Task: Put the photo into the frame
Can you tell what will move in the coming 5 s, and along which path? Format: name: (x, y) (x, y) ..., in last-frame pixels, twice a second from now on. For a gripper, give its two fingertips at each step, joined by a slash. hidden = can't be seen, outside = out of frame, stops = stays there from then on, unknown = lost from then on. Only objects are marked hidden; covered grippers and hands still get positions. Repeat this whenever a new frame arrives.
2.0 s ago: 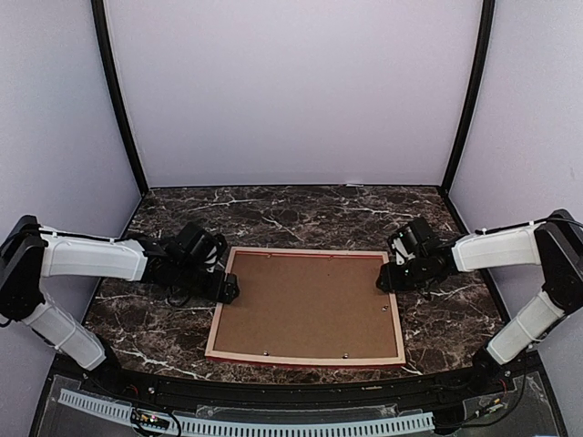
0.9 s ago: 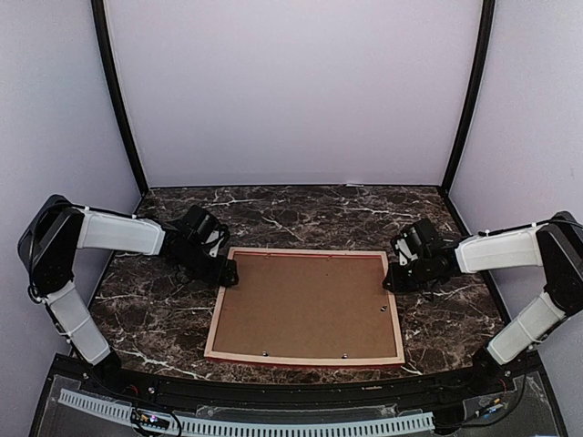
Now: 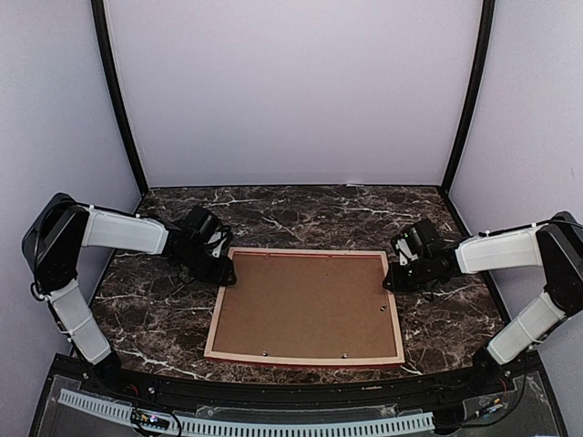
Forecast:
robot's left gripper: (220, 278)/(234, 281) (222, 280)/(232, 281) (222, 281)/(231, 282) (220, 283)/(236, 284) (222, 282)/(232, 283) (221, 284)/(231, 285) (219, 281)/(234, 281) (212, 285)/(231, 285) (215, 297)/(228, 296) (218, 299)/(226, 299) (221, 299)/(228, 298)

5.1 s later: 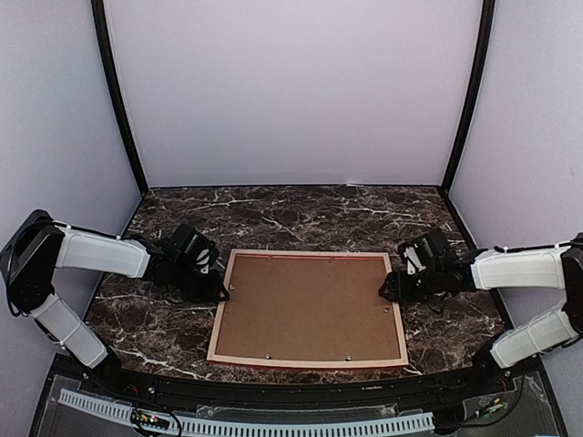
robot's right gripper: (380, 292)/(401, 294) (380, 302)/(399, 304) (384, 306)/(399, 306) (387, 306)/(398, 306) (389, 306)/(397, 306) (387, 308)/(397, 306) (388, 307)/(397, 306) (387, 311)/(398, 311) stops

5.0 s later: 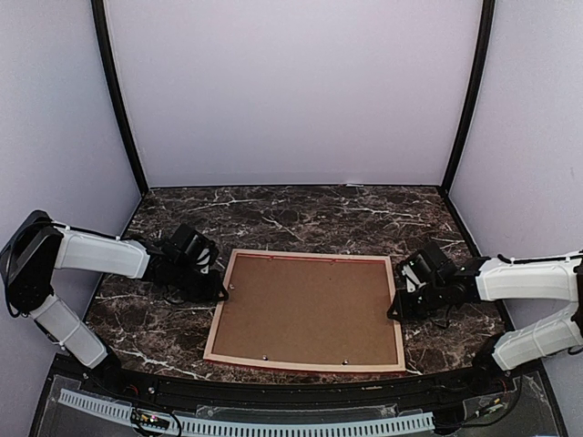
robot's right gripper: (389, 314)/(397, 314) (388, 309)/(396, 309) (376, 294)/(392, 293) (382, 292)/(398, 291) (384, 304)/(401, 303) (385, 306)/(401, 305) (387, 311)/(404, 310) (388, 313)/(405, 312) (387, 311)/(404, 310) (380, 308)/(398, 307) (375, 302)/(394, 301)

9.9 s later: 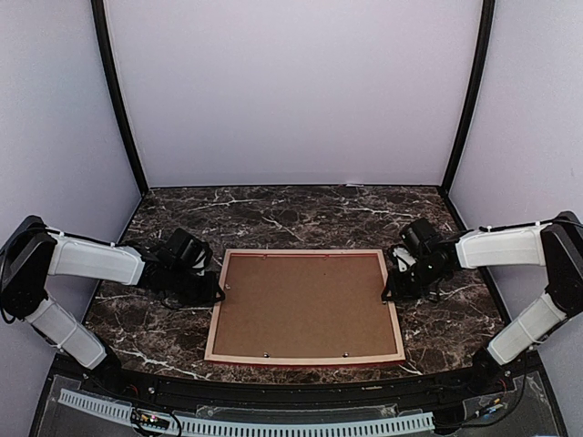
red picture frame with photo: (304, 306) (304, 306) (304, 306) (300, 303) (291, 294) (287, 282) (290, 284) (289, 286) (287, 283) (281, 271) (277, 261)
robot's left gripper: (217, 298)/(224, 297) (217, 298)/(224, 297) (216, 299)/(225, 297) (211, 286)/(235, 283) (244, 286)/(267, 294) (280, 301)/(302, 329) (275, 313)/(290, 347) (269, 315)/(280, 343) (267, 317)/(272, 332) (263, 301)/(266, 312) (264, 259)/(268, 271)
robot's right gripper: (383, 297)/(392, 297) (379, 297)/(394, 296) (385, 305)/(403, 306) (386, 312)/(395, 312) (365, 285)/(371, 285) (366, 273)/(371, 273) (371, 271)/(376, 271) (371, 272)/(376, 272) (368, 271)/(376, 271) (367, 255)/(382, 255) (380, 189)/(397, 190)

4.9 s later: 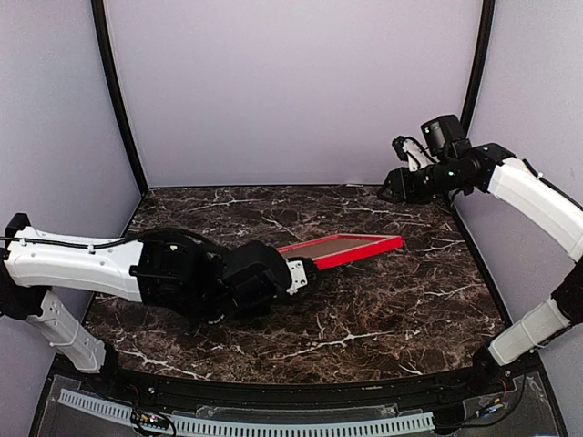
red picture frame with photo: (278, 263) (274, 241) (261, 232) (261, 240) (268, 250) (280, 260) (283, 267) stops
robot's left gripper: (264, 267)/(268, 279) (256, 214)/(261, 224) (225, 181)/(232, 182) (217, 206)/(221, 201) (217, 235)/(219, 229) (231, 269)/(237, 255) (232, 281)/(242, 266) (226, 281)/(242, 269) (209, 272)/(230, 263) (169, 229)/(200, 222) (129, 203)/(164, 197)
robot's right gripper: (378, 196)/(395, 197) (390, 169)/(408, 170) (391, 175)/(409, 176) (389, 183)/(407, 184) (385, 196)/(403, 197) (379, 205)/(397, 207) (379, 218)/(400, 219) (380, 223)/(402, 224) (380, 227)/(403, 227) (382, 225)/(413, 224) (378, 206)/(410, 205)

